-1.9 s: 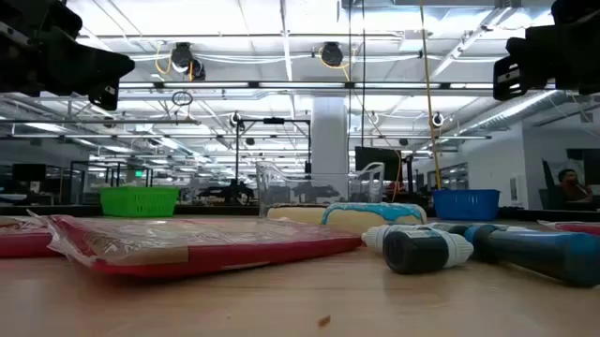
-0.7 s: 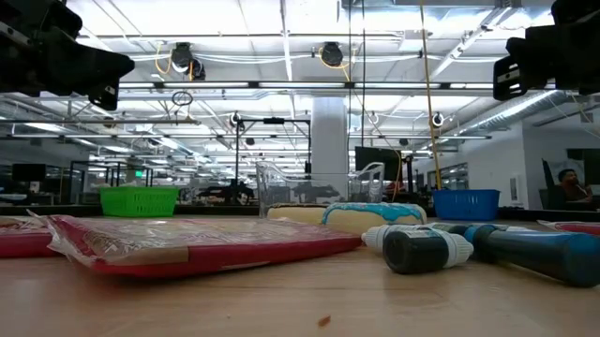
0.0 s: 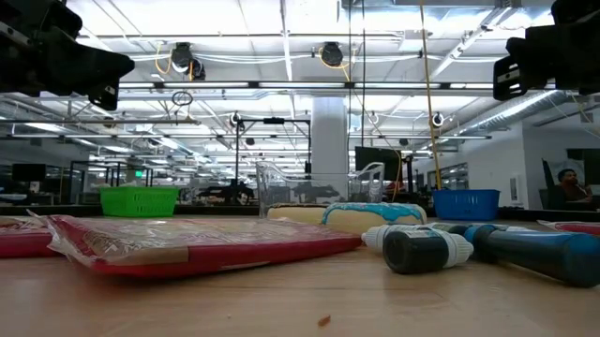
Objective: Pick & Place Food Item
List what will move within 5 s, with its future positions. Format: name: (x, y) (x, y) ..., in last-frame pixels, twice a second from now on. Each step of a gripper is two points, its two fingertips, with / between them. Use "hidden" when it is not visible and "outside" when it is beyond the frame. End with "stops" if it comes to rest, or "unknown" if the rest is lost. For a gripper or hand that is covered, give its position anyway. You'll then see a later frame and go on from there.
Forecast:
robot's right gripper: (524, 50)/(508, 57) (524, 50)/(508, 57) (524, 49)/(508, 57) (529, 13)/(512, 25) outside outside outside/(597, 199) outside outside outside outside

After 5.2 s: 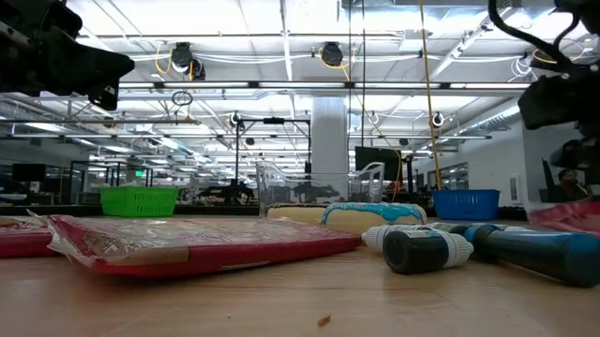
red popcorn packet: (583, 221) (541, 171) (473, 110) (415, 81) (386, 86) (367, 67) (349, 48) (332, 39) (320, 46) (307, 53) (313, 57)
robot's left gripper: (133, 65)/(129, 62) (133, 65)/(129, 62) (133, 65)/(129, 62) (133, 65)/(129, 62) (133, 65)/(129, 62) (133, 65)/(129, 62) (133, 54)/(129, 51) (139, 21)/(137, 18) (183, 61)/(178, 43) (240, 58)/(246, 47) (277, 51)/(282, 37)
robot's right gripper: outside (551, 124)/(551, 124) (487, 51)/(487, 51) (450, 59)/(450, 59) (431, 61)/(431, 61) (426, 49)/(426, 49) (408, 25)/(408, 25) (367, 44)/(367, 44) (348, 54)/(348, 54) (344, 49)/(344, 49) (346, 57)/(346, 57)

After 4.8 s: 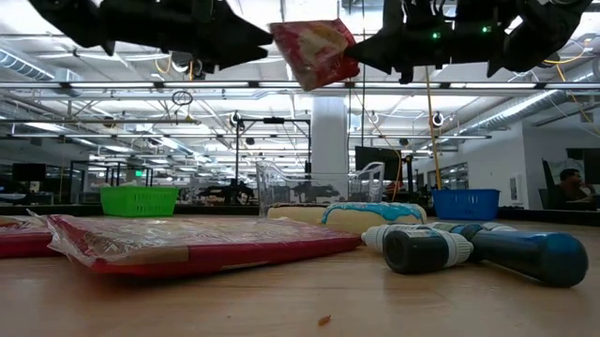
red popcorn packet: (314, 53) (313, 62) (311, 70) (314, 65) (314, 64) (313, 65) (311, 69) (309, 91) (318, 140) (323, 171) (320, 178)
robot's left gripper: (270, 51)/(274, 38) (267, 39)/(272, 30) (263, 21)/(266, 4) (278, 54)/(284, 37) (280, 77)/(289, 66) (282, 72)/(286, 68) (278, 54)/(279, 53) (287, 74)/(288, 73) (305, 134)/(306, 133) (301, 150)/(301, 149) (297, 156)/(304, 149)
robot's right gripper: (346, 54)/(346, 54) (346, 61)/(346, 61) (346, 60)/(346, 60) (347, 56)/(347, 56) (347, 55)/(347, 55) (347, 56)/(347, 56) (344, 65)/(347, 69) (358, 54)/(364, 70) stops

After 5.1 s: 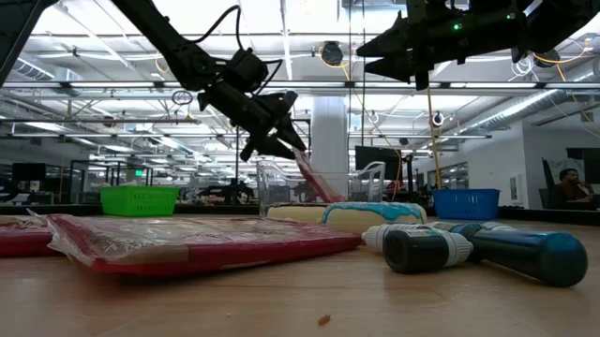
robot's left gripper: (296, 156)/(305, 148) (289, 131)/(299, 123) (276, 64)/(283, 56) (240, 34)/(243, 22) (233, 75)/(234, 62) (213, 60)/(214, 49) (201, 52)/(202, 41) (195, 73)/(195, 64) stops
robot's right gripper: (358, 54)/(364, 68) (358, 54)/(364, 68) (358, 54)/(364, 69) (358, 55)/(364, 69) (360, 60)/(362, 75) (376, 143)/(381, 152) (386, 194)/(392, 199) (389, 222)/(394, 224) (384, 209)/(388, 214) stops

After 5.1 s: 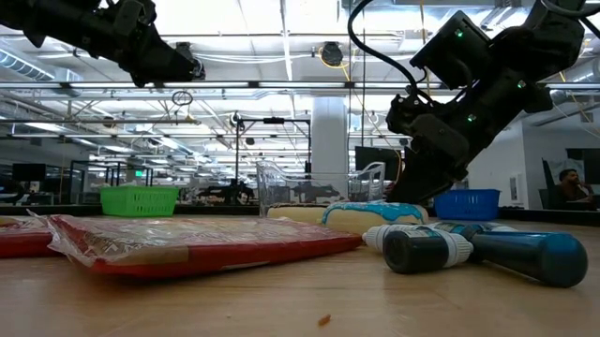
pale yellow donut: (386, 214) (366, 174) (357, 103) (357, 85) (379, 88) (402, 91) (426, 110) (434, 131) (454, 153) (465, 176) (467, 191)
robot's right gripper: (386, 209)/(387, 210) (362, 164)/(363, 166) (357, 96)/(357, 99) (357, 82)/(357, 85) (357, 82)/(357, 85) (383, 76)/(382, 79) (428, 103)/(428, 106) (440, 123)/(443, 124) (464, 145)/(467, 145) (470, 166)/(472, 166) (475, 182)/(478, 182)

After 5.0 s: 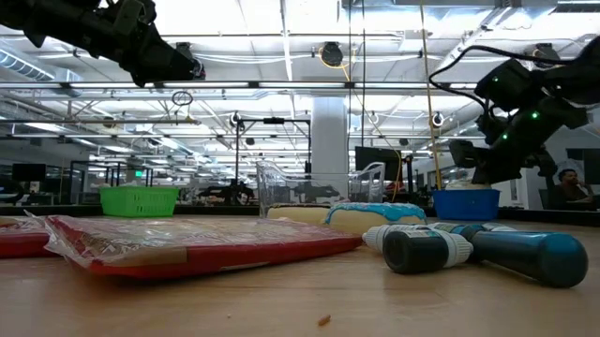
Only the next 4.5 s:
pale yellow donut: (467, 191) (466, 202) stops
robot's right gripper: (475, 182)/(478, 182) (471, 181)/(480, 182) (454, 163)/(470, 167) (414, 128)/(422, 139) (403, 78)/(400, 96) (413, 65)/(406, 88) (358, 22)/(350, 54) (363, 131)/(369, 142) (365, 195)/(368, 198) (388, 221)/(389, 218)

